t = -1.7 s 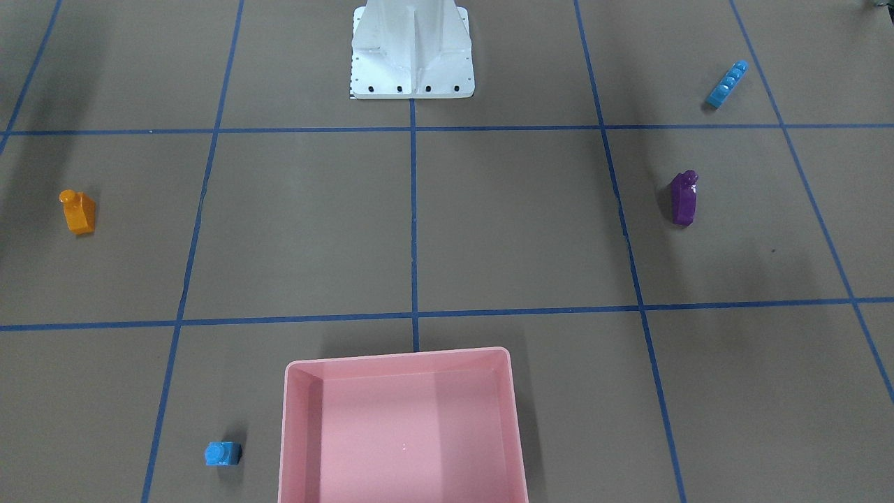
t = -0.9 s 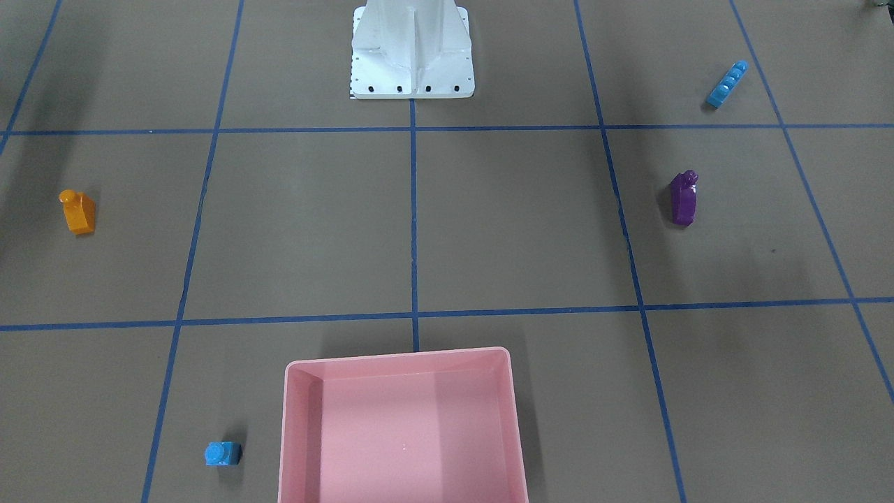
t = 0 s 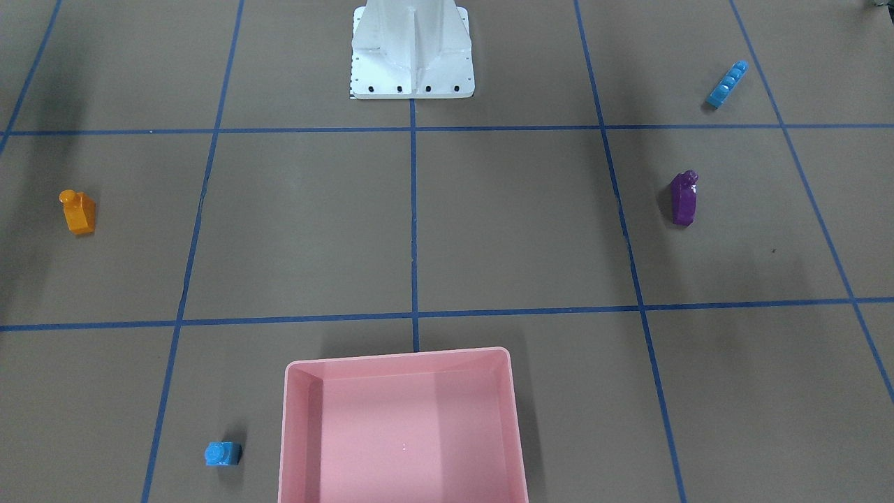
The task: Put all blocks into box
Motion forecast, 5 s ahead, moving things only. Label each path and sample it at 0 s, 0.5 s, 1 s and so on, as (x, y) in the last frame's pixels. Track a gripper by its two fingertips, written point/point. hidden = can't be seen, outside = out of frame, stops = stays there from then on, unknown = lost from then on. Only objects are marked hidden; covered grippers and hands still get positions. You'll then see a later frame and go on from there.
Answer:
orange block: (78, 212) (78, 212) (78, 212) (80, 212) (92, 223) (122, 265) (151, 308) (221, 357) (300, 408) (319, 433) (316, 437)
robot's right gripper: outside (58, 178)/(4, 187) (101, 193)/(50, 202) (100, 198)/(59, 205) (93, 204)/(75, 208) (105, 235)/(86, 240) (152, 286)/(129, 292) (277, 364)/(252, 367) (339, 406)/(314, 408) (334, 416)/(310, 418) (324, 419)/(294, 421)

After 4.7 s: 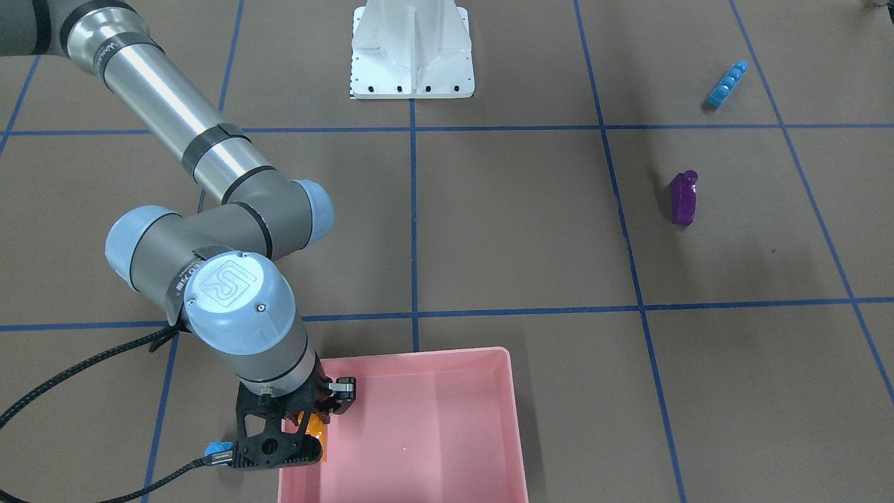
purple block: (684, 198) (684, 198) (684, 198) (684, 198) (684, 198) (684, 198) (686, 199) (688, 200) (673, 203) (659, 206) (609, 270)
robot's left gripper: outside outside outside outside/(874, 166) (815, 198)/(770, 179) (732, 206)/(688, 194) (714, 201)/(673, 192) (700, 200)/(682, 197) (697, 200)/(681, 196) (669, 205)/(653, 201) (601, 234)/(582, 231)
robot's right gripper: (325, 418)/(302, 420) (336, 416)/(283, 421) (341, 418)/(275, 423) (321, 379)/(253, 382) (221, 314)/(154, 319) (123, 242)/(59, 252) (92, 218)/(33, 231) (91, 217)/(32, 230) (93, 218)/(34, 230) (97, 221)/(38, 234) (105, 228)/(46, 243)

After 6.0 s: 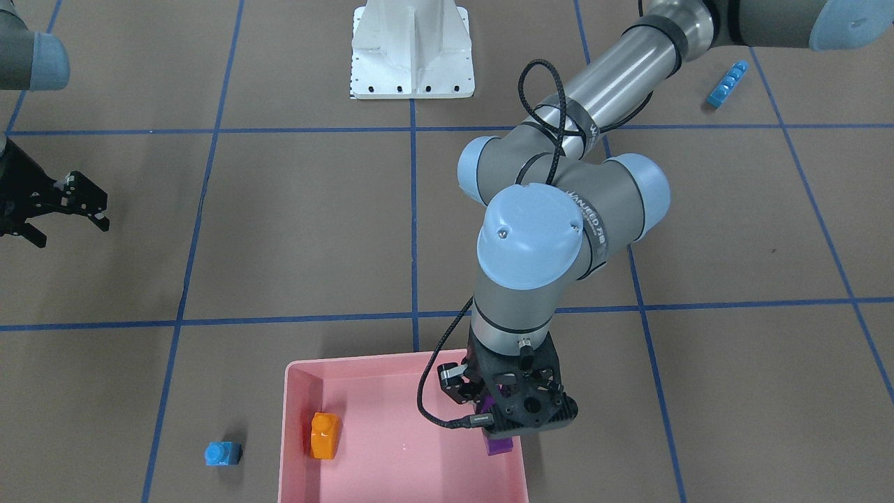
purple block: (496, 423) (487, 435) (479, 444) stops
small blue block: (222, 453) (222, 453) (222, 453) (222, 453) (222, 453) (222, 453) (222, 453) (213, 465) (202, 480) (254, 460) (306, 439)
robot's left gripper: (504, 400)/(479, 403) (503, 420)/(476, 424) (511, 396)/(447, 399) (568, 346)/(510, 341) (657, 271)/(603, 259) (666, 256)/(612, 243) stops
robot's right gripper: (106, 229)/(47, 244) (107, 229)/(48, 244) (112, 240)/(53, 255) (142, 303)/(83, 318) (178, 381)/(114, 390) (224, 428)/(162, 430) (249, 443)/(192, 444) (243, 446)/(206, 446) (219, 472)/(197, 472) (251, 486)/(226, 483) (330, 418)/(305, 414)

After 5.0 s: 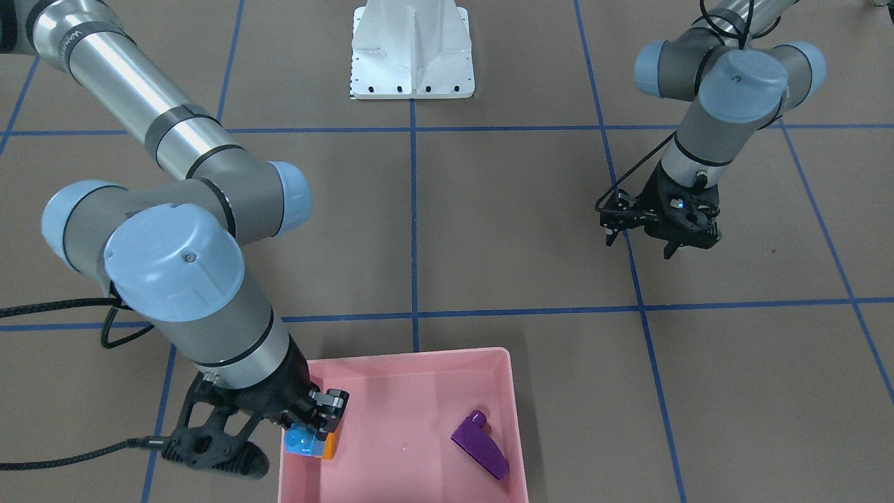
small blue block: (306, 440) (307, 423) (309, 405) (311, 389) (327, 390) (343, 392) stops
robot's left gripper: (665, 257)/(611, 245) (662, 257)/(609, 246) (661, 256)/(608, 246) (660, 256)/(607, 245) (659, 256)/(606, 245) (670, 249)/(617, 239) (724, 206)/(672, 194) (775, 160)/(726, 149) (773, 131)/(727, 120) (738, 118)/(699, 102) (740, 101)/(703, 84)
robot's right gripper: (329, 421)/(304, 417) (323, 385)/(299, 383) (329, 377)/(306, 375) (322, 382)/(299, 382) (328, 383)/(285, 382) (325, 369)/(260, 369) (240, 308)/(172, 312) (116, 224)/(48, 232) (22, 139)/outside outside outside

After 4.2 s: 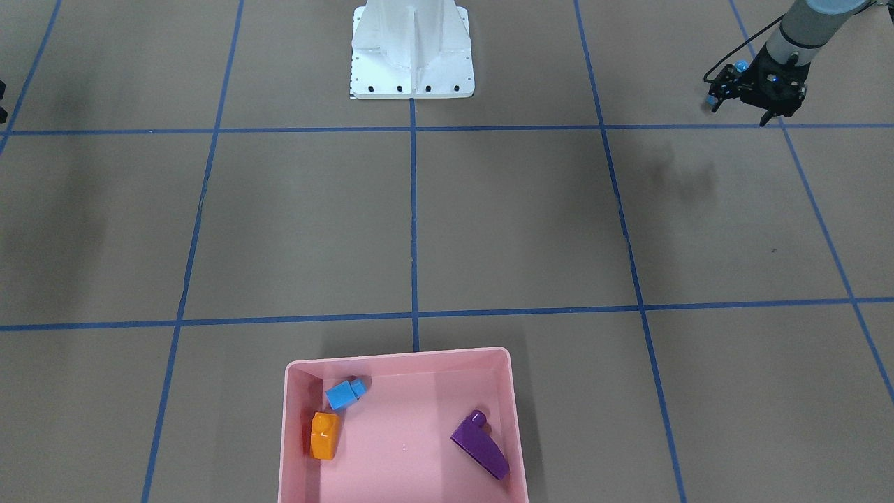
long blue block: (726, 84) (726, 84) (726, 84) (723, 83) (721, 82) (710, 91) (680, 115) (636, 139) (592, 158) (548, 176) (501, 243)
robot's left gripper: (758, 127)/(714, 115) (739, 111)/(701, 94) (739, 100)/(703, 82) (732, 100)/(705, 85) (724, 97)/(711, 90) (717, 103)/(703, 97) (676, 134)/(660, 129) (631, 156)/(615, 151) (581, 167)/(562, 163) (547, 188)/(527, 185) (503, 237)/(480, 236)
robot's right gripper: (4, 121)/outside outside outside outside outside outside outside outside outside outside outside

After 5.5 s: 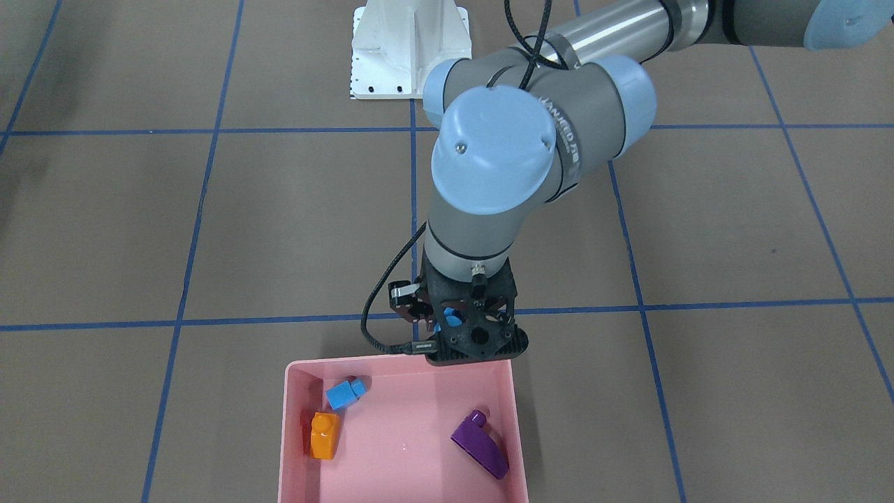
long blue block: (453, 319) (444, 360) (436, 402) (430, 431) stops
robot's left gripper: (460, 320)/(435, 322) (440, 383)/(415, 389) (452, 410)/(428, 417) (461, 401)/(401, 416) (455, 383)/(389, 392) (526, 314)/(462, 312) (673, 258)/(612, 242) (791, 243)/(729, 221) (823, 238)/(761, 215) stops

